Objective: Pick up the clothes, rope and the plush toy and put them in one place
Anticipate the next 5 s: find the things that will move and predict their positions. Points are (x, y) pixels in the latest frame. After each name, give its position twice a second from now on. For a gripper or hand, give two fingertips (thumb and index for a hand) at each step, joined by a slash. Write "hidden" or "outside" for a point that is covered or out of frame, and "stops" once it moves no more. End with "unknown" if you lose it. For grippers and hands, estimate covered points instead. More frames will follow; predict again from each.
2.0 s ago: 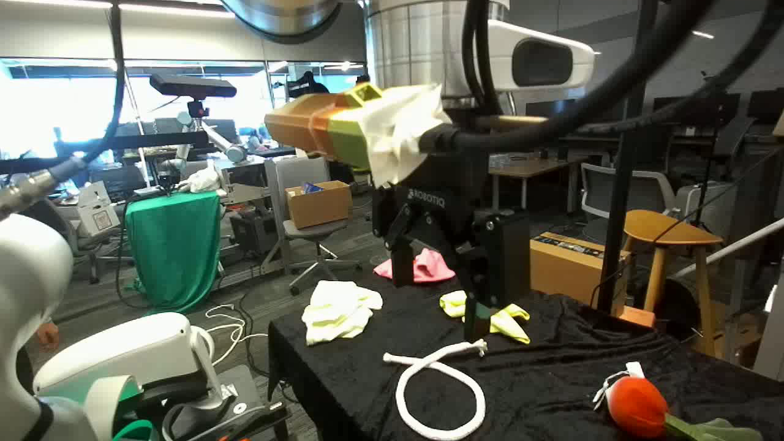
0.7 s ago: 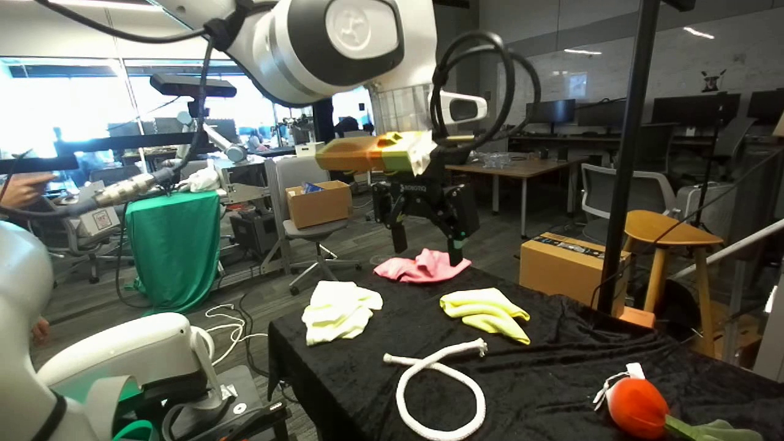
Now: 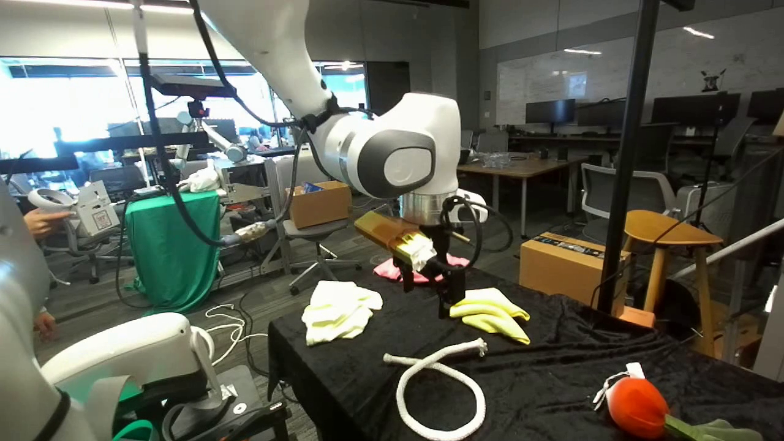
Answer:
white rope: (439, 388) (439, 388) (439, 388) (439, 388) (439, 388) (439, 388) (439, 389) (439, 390) (439, 391) (442, 371) (446, 352)
human hand on the right: (55, 217)/(71, 213) (61, 226)/(76, 226) (62, 239)/(74, 240) outside outside outside outside outside outside outside outside
gripper: (444, 315)/(410, 292) (440, 329)/(411, 306) (443, 347)/(414, 323) (462, 358)/(432, 336) (477, 358)/(446, 336) (480, 361)/(449, 339) (481, 364)/(456, 345) (482, 364)/(468, 352) (473, 366)/(469, 363) (482, 338)/(479, 335) (501, 271)/(497, 269)

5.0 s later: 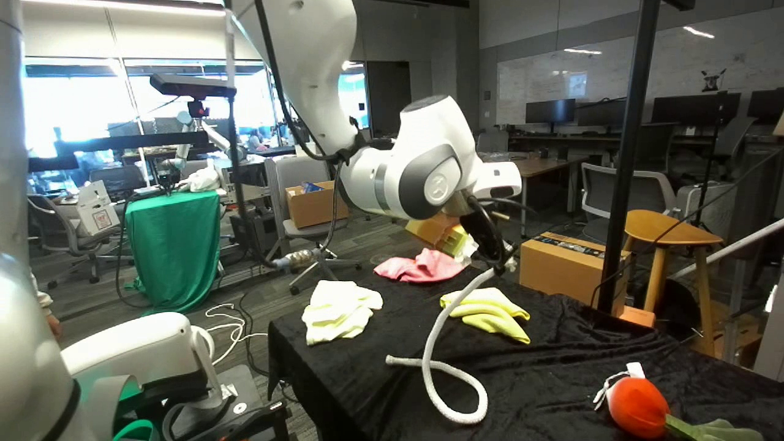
white rope: (446, 352) (487, 303) (483, 268) (450, 269) (448, 258) (453, 248) (470, 244) (496, 243) (522, 243) (526, 261) (496, 283)
human hand on the right: outside (7, 78)/(12, 85) (20, 65)/(31, 72) (49, 65)/(66, 71) (110, 88)/(124, 93) (145, 94)/(156, 101) (155, 108)/(166, 115) (153, 133)/(165, 139) (150, 159)/(164, 164) (137, 170)/(150, 176) (132, 187)/(146, 191)
human hand on the left: (60, 323)/(58, 337) (66, 323)/(63, 338) (75, 322)/(71, 338) (77, 326)/(73, 342) (75, 325)/(72, 340) (83, 319)/(79, 333) (89, 315)/(85, 330) stops
gripper: (501, 271)/(497, 269) (557, 188)/(552, 186) (541, 138)/(537, 137) (484, 144)/(480, 144) (481, 119)/(476, 120) (488, 120)/(484, 120) (501, 101)/(498, 101) (523, 83)/(520, 83) (562, 133)/(559, 133) (564, 179)/(561, 180) (512, 218)/(508, 219)

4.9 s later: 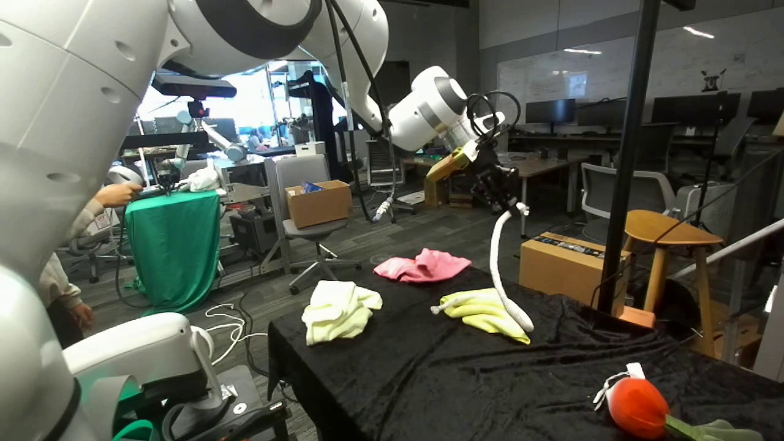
white rope: (497, 281) (484, 300) (486, 306) (491, 311) stops
human hand on the right: (129, 184)/(142, 189) (157, 204)/(171, 207) (163, 229)/(178, 232) (162, 236)/(178, 239) outside outside outside (155, 217)/(166, 209) (159, 216)/(170, 208) (163, 216)/(174, 207) (167, 218)/(178, 211)
gripper: (519, 212)/(515, 214) (478, 242)/(474, 243) (495, 254)/(492, 254) (530, 275)/(520, 273) (528, 258)/(504, 256) (492, 247)/(466, 247) (463, 258)/(433, 257) (444, 265)/(413, 265) (432, 260)/(402, 260) (425, 261)/(396, 260) (423, 257)/(395, 255)

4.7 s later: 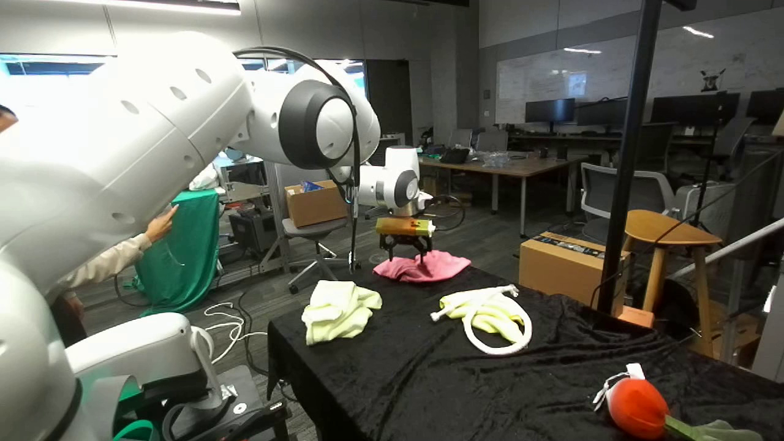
pink cloth: (423, 267) (423, 267) (423, 267) (423, 268) (424, 268) (436, 265) (459, 262) (479, 273) (486, 304) (484, 316) (484, 318)
human hand on the right: (165, 216)/(176, 207) (168, 220)/(179, 214) (170, 224)/(181, 219) (167, 227)/(177, 221) outside outside outside outside (99, 219)/(115, 221) (106, 223)/(121, 224) (97, 214)/(112, 214)
human hand on the left: (82, 305)/(80, 318) (81, 305)/(79, 318) (81, 305)/(79, 317) (85, 304)/(83, 318) (94, 304)/(91, 319) (102, 306)/(98, 321) (106, 308)/(101, 324) (106, 311)/(101, 327) stops
gripper: (422, 261)/(393, 259) (427, 255)/(399, 254) (437, 262)/(410, 262) (437, 264)/(421, 264) (432, 263)/(430, 263) (438, 244)/(437, 244) (457, 228)/(455, 228) (481, 240)/(479, 240) (497, 276)/(495, 276) (498, 294)/(496, 294) (504, 296)/(485, 293)

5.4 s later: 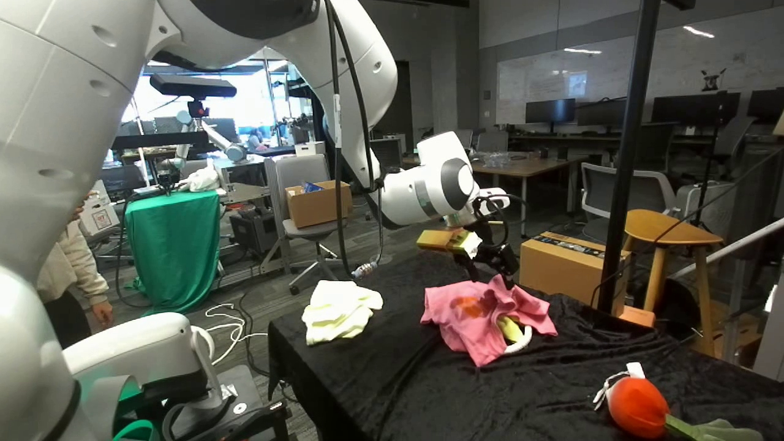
human hand on the left: (110, 311)/(107, 326) (121, 312)/(116, 326) (109, 320)/(104, 333) (102, 323)/(95, 337) stops
gripper: (510, 287)/(478, 281) (532, 277)/(498, 267) (592, 308)/(552, 288) (643, 346)/(598, 316) (668, 383)/(620, 348) (690, 416)/(638, 377) (692, 436)/(641, 394) (667, 434)/(622, 392) (659, 433)/(616, 391) (650, 432)/(621, 402) (642, 415)/(632, 404)

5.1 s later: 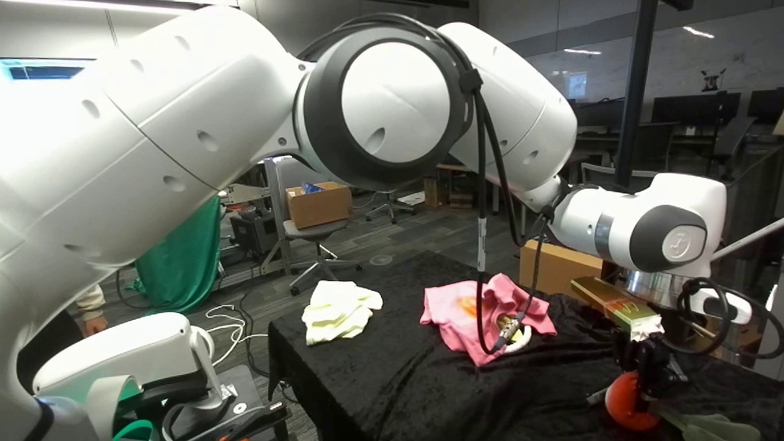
red plush radish with green leaves: (670, 414) (671, 397) (603, 362) (526, 328) (498, 311) (498, 320) (496, 317) (495, 318) (496, 322) stops
human hand on the right: outside outside outside outside (91, 226)/(107, 227) (99, 247)/(118, 248) (103, 237)/(119, 237) (105, 230)/(120, 230) outside (89, 207)/(106, 206) (92, 185)/(109, 185)
gripper: (642, 413)/(632, 403) (641, 387)/(631, 378) (586, 356)/(576, 349) (505, 320)/(496, 318) (485, 295)/(476, 293) (480, 316)/(473, 313) (475, 316)/(469, 313) (486, 323)/(466, 315) (497, 314)/(463, 304) (497, 307)/(462, 298) (459, 297)/(424, 291)

